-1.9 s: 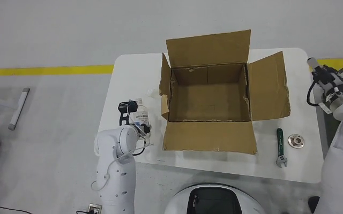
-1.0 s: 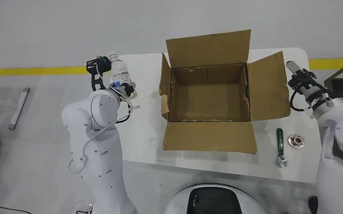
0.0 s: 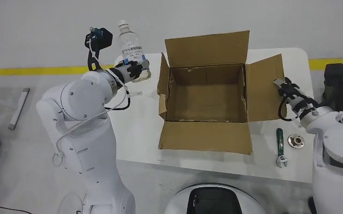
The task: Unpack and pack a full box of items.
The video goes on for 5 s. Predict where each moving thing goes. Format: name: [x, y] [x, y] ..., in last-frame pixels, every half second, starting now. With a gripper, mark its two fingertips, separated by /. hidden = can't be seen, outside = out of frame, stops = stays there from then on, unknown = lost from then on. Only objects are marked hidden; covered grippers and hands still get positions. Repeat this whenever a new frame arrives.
clear plastic bottle with blue and white label: [133, 53] [150, 52] [156, 73] [151, 76] [159, 78] [179, 86] [186, 98] [186, 101] [186, 105] stops
robot's left gripper: [131, 67]/[148, 63] [152, 66]/[169, 63] [147, 86]/[163, 85] [140, 94]/[156, 92] [156, 85]/[173, 84] [172, 97]/[189, 100] [176, 108]/[192, 111] [174, 107]/[190, 110] [164, 100]/[196, 106] [155, 78]/[190, 84] [135, 71]/[172, 72]
robot's right gripper: [274, 80]/[274, 80] [267, 82]/[267, 82] [269, 83]/[269, 83] [269, 87]/[269, 87] [271, 80]/[275, 89] [295, 60]/[305, 81] [306, 56]/[318, 77] [309, 55]/[322, 76] [305, 76]/[333, 93] [288, 132]/[329, 131] [287, 138]/[328, 136]

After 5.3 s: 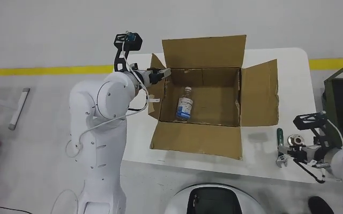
green-handled adjustable wrench: [281, 149] [281, 149] [281, 149] [281, 149] [281, 147] [281, 145] [280, 131] [277, 96] [255, 80] [212, 92] [202, 100]
robot's left gripper: [135, 71]/[172, 72] [135, 71]/[172, 72] [135, 71]/[172, 72] [135, 71]/[172, 72] [135, 71]/[172, 72] [135, 71]/[172, 72] [135, 71]/[172, 72] [118, 63]/[155, 58] [112, 62]/[149, 55] stops
robot's right gripper: [277, 149]/[318, 144] [272, 147]/[297, 146] [272, 146]/[297, 145] [270, 145]/[288, 144] [268, 144]/[287, 143] [274, 143]/[280, 143] [288, 124]/[289, 124] [302, 80]/[303, 80] [243, 74]/[244, 74] [211, 86]/[212, 86] [201, 94]/[202, 94]

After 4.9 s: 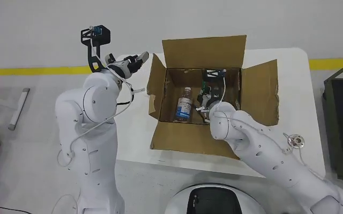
green-handled adjustable wrench: [203, 99] [201, 104] stops
round metal flange: [296, 141] [296, 141] [296, 141] hidden [296, 141] [296, 141] [296, 141] [296, 141] [296, 141] [296, 141] [292, 130]
robot's right gripper: [202, 92]/[203, 92] [198, 98]/[201, 98] [184, 89]/[213, 91] [227, 54]/[265, 57] [310, 72]/outside [299, 132]/[324, 130] [300, 141]/[323, 139] [293, 141]/[314, 140] [291, 142]/[311, 140] [289, 141]/[305, 139] [293, 134]/[298, 133]

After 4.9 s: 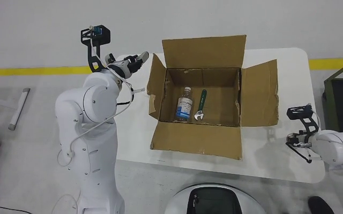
brown cardboard box: [208, 97] [208, 97] [208, 97] [208, 97] [208, 97] [208, 97] [206, 97] [200, 97] stops
round metal flange: [294, 140] [285, 87] [240, 80] [212, 99] [213, 106] [213, 106] [213, 106] [213, 106] hidden hidden hidden
robot's left gripper: [112, 62]/[149, 55] [112, 62]/[149, 55] [112, 62]/[149, 55] [112, 62]/[149, 55] [112, 62]/[149, 55] [112, 62]/[149, 55] [112, 62]/[149, 55] [112, 62]/[149, 55] [112, 62]/[149, 55] [113, 69]/[132, 65] [145, 81]/[145, 81]
robot's right gripper: [293, 138]/[298, 138] [297, 83]/[303, 83] [227, 76]/[232, 74] [211, 97]/[215, 95] [202, 102]/[217, 97] [258, 46]/[260, 46] [301, 87]/[301, 88] [235, 89]/[235, 89] [208, 110]/[208, 110] [262, 54]/[262, 54] [254, 50]/[254, 50]

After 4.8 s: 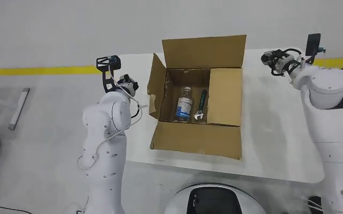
brown cardboard box: [199, 97] [199, 100] [199, 103] [199, 106] [199, 107] [199, 108] [199, 108] [199, 107] [200, 104] [200, 100] [200, 99]
robot's left gripper: [130, 80]/[130, 80] [166, 82]/[166, 82] [179, 97]/[179, 97] [153, 91]/[180, 99] [123, 94]/[157, 98] [113, 114]/[146, 121] [134, 120]/[161, 139] [120, 120]/[147, 140] [133, 120]/[155, 145] [134, 99]/[162, 118] [138, 93]/[168, 106]
robot's right gripper: [265, 52]/[265, 52] [242, 46]/[242, 46] [235, 44]/[235, 44] [230, 52]/[230, 53] [221, 75]/[221, 75] [219, 83]/[219, 83] [218, 82]/[218, 82] [218, 82]/[219, 82] [218, 82]/[218, 82] [221, 67]/[221, 68] [209, 83]/[209, 83]

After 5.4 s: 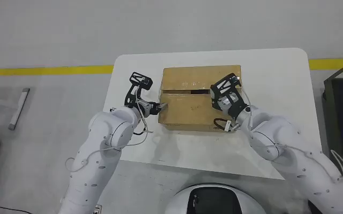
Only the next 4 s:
robot's left gripper: [137, 93]/[167, 106] [138, 95]/[168, 108] [129, 94]/[160, 104] [113, 94]/[147, 97] [120, 98]/[151, 109] [131, 99]/[160, 112] [133, 94]/[162, 105] [131, 88]/[161, 97] [130, 82]/[162, 89]
robot's right gripper: [209, 89]/[210, 89] [213, 78]/[213, 78] [213, 84]/[213, 84] [213, 84]/[214, 84] [215, 82]/[215, 81] [212, 83]/[212, 83] [210, 83]/[211, 83] stops

